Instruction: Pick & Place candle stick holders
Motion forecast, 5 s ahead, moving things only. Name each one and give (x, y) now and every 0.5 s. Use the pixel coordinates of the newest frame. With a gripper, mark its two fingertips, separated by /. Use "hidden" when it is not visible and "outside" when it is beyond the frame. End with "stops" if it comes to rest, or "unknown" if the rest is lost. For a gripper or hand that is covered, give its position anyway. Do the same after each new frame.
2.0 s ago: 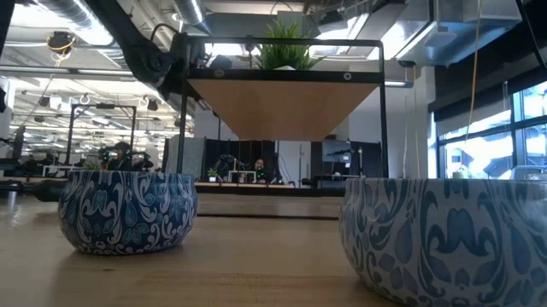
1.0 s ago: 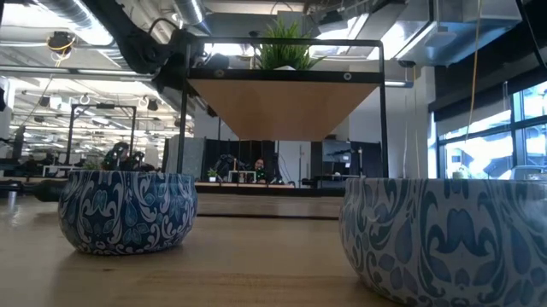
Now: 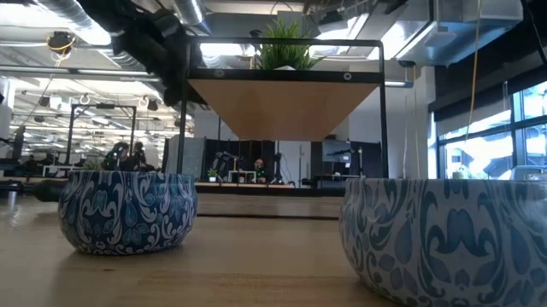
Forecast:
robot's left gripper: (210, 102)/(211, 96) (194, 103)/(196, 93) (157, 81)/(160, 66) (134, 70)/(139, 54) (128, 62)/(134, 44) (123, 80)/(129, 59) (105, 64)/(110, 41) (91, 62)/(96, 38) (92, 62)/(97, 38) (57, 58)/(55, 30) (51, 50)/(37, 18)
robot's right gripper: outside/(385, 11) outside outside outside outside outside outside outside outside outside outside

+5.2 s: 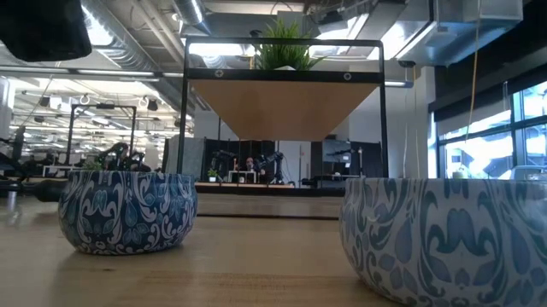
robot's left gripper: (67, 50)/(55, 21) (72, 50)/(59, 21) (73, 51)/(59, 23) (68, 51)/(53, 22) (58, 49)/(40, 18) (53, 48)/(35, 16) stops
robot's right gripper: outside outside outside outside (543, 164)/outside outside (535, 170)/outside (530, 193)/outside outside outside outside

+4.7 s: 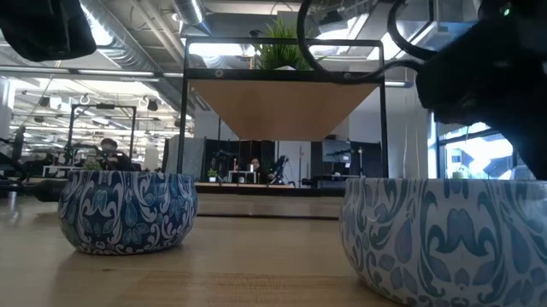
glass candle holder with cream candle: hidden (530, 118) (439, 21) (386, 7) (360, 10) hidden (324, 4) (324, 6) (323, 9) hidden hidden
robot's left gripper: (55, 48)/(36, 17) (55, 50)/(35, 19) (55, 50)/(35, 20) (46, 45)/(24, 13) (46, 44)/(25, 13) (56, 46)/(41, 17) (90, 47)/(90, 35) (121, 56)/(123, 50) (145, 68)/(146, 63) stops
robot's right gripper: outside outside outside outside outside/(358, 4) outside outside/(332, 14) (318, 3)/(331, 20) outside/(328, 15) outside/(343, 0) outside

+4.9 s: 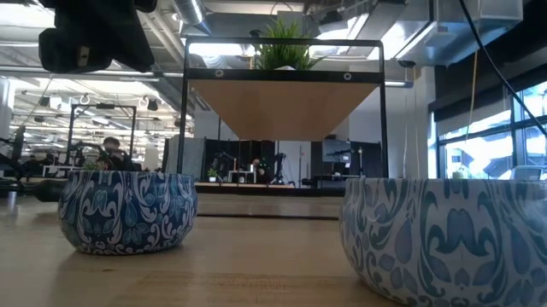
robot's left gripper: (146, 69)/(147, 66) (157, 46)/(158, 43) (157, 45)/(158, 42) (157, 47)/(158, 43) (158, 46)/(159, 43) (160, 46)/(162, 43) (161, 47)/(162, 43) (161, 47)/(162, 43) (161, 47)/(162, 43) (154, 42)/(156, 38) (157, 42)/(159, 39)
robot's right gripper: outside outside outside/(366, 14) (353, 48)/(357, 58) (344, 72)/(346, 79) (336, 87)/(338, 90) (329, 87)/(332, 90) (329, 87)/(331, 90) (327, 94)/(330, 97) (332, 100)/(335, 101) (332, 98)/(336, 102)

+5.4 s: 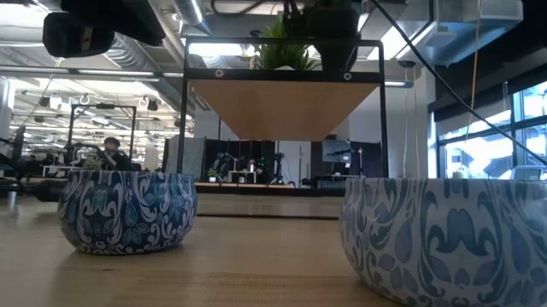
robot's left gripper: (158, 43)/(159, 39) (158, 43)/(159, 39) (155, 42)/(156, 38) (109, 18)/(109, 13) outside outside outside outside outside (131, 41)/(132, 37) (191, 66)/(193, 63)
robot's right gripper: (327, 93)/(331, 97) (322, 67)/(328, 75) outside/(323, 19) outside outside outside outside outside outside outside outside

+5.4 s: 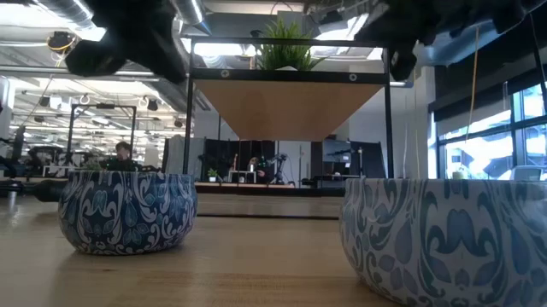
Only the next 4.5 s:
robot's left gripper: (180, 82)/(182, 80) (174, 68)/(177, 66) (174, 67)/(177, 65) (174, 67)/(177, 65) (174, 67)/(177, 65) (175, 67)/(177, 65) (175, 67)/(178, 65) stops
robot's right gripper: (351, 37)/(351, 38) (333, 74)/(333, 74) (330, 86)/(330, 86) (330, 91)/(330, 91) (330, 93)/(330, 94) (328, 89)/(328, 89) (323, 81)/(323, 82) (304, 74)/(304, 74) (308, 77)/(308, 78) (313, 83)/(314, 84)

